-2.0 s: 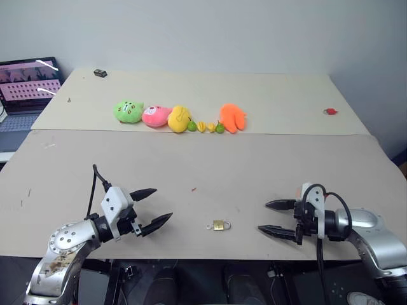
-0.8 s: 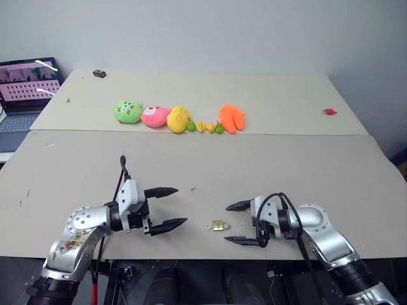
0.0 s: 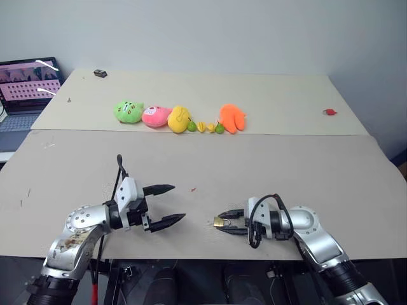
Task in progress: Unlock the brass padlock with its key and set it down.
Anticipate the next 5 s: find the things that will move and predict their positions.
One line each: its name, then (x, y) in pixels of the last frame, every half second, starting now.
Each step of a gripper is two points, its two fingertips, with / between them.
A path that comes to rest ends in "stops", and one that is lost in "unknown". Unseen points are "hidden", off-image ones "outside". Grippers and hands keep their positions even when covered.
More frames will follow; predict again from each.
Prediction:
brass padlock: (221, 222) (228, 205) (222, 192) (220, 188) (219, 189) (223, 187) (223, 185) (223, 183) (221, 184) (222, 181) (222, 180)
small silver key: (211, 223) (218, 205) (211, 193) (209, 189) (208, 189) (212, 189) (211, 186) (210, 184) (208, 185) (209, 182) (209, 181)
left gripper: (176, 187)/(186, 214) (176, 191)/(186, 209) (189, 199)/(198, 204) (193, 193)/(204, 199) (208, 186)/(214, 184) (209, 189)/(212, 187) (209, 189)/(212, 187) (212, 187)/(216, 185) (209, 182)/(212, 178) (205, 186)/(209, 184) (207, 186)/(210, 184)
right gripper: (218, 216)/(216, 228) (225, 200)/(224, 210) (218, 186)/(218, 198) (216, 182)/(215, 194) (214, 182)/(215, 195) (218, 181)/(219, 194) (218, 178)/(218, 191) (217, 176)/(217, 190) (216, 177)/(216, 191) (217, 174)/(217, 187) (217, 173)/(217, 187)

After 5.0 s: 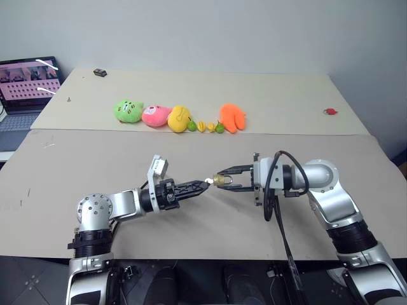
left gripper: (207, 186)/(210, 184) (209, 186)/(212, 183) (210, 184)/(213, 182) (211, 183)/(214, 181) (213, 182)/(215, 181) (215, 181)/(217, 182) (213, 184)/(216, 185) (208, 186)/(215, 187) (205, 205)/(209, 205) (212, 192)/(216, 191) (220, 183)/(225, 180)

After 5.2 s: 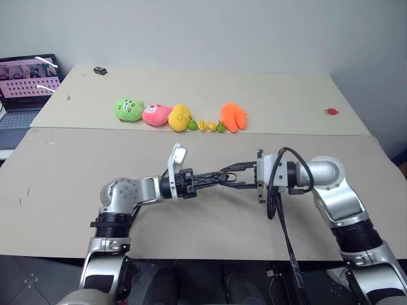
left gripper: (224, 179)/(228, 176) (225, 179)/(230, 175) (225, 180)/(230, 176) (225, 180)/(229, 177) (222, 180)/(226, 178) (222, 180)/(225, 179) (222, 179)/(225, 178) (219, 174)/(221, 173) stops
right gripper: (220, 170)/(219, 184) (220, 171)/(220, 184) (220, 171)/(219, 185) (219, 172)/(219, 185) (219, 172)/(219, 185) (220, 172)/(220, 185) (225, 171)/(224, 186) (242, 168)/(241, 185) (236, 171)/(235, 171) (229, 171)/(228, 171) (223, 173)/(223, 175)

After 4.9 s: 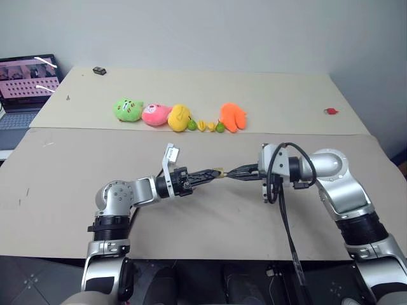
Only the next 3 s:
brass padlock: (223, 173) (221, 172) (222, 170) (215, 173) (199, 181) (192, 184) (191, 184)
left gripper: (219, 174)/(221, 173) (218, 172)/(220, 171) (218, 170)/(220, 168) (214, 172)/(216, 170) (202, 178)/(207, 178) (174, 172)/(186, 172) (127, 158)/(144, 157)
right gripper: (226, 173)/(225, 175) (226, 175)/(225, 177) (230, 176)/(229, 178) (232, 178)/(230, 180) (233, 178)/(232, 180) (240, 171)/(239, 172) (254, 157)/(252, 156)

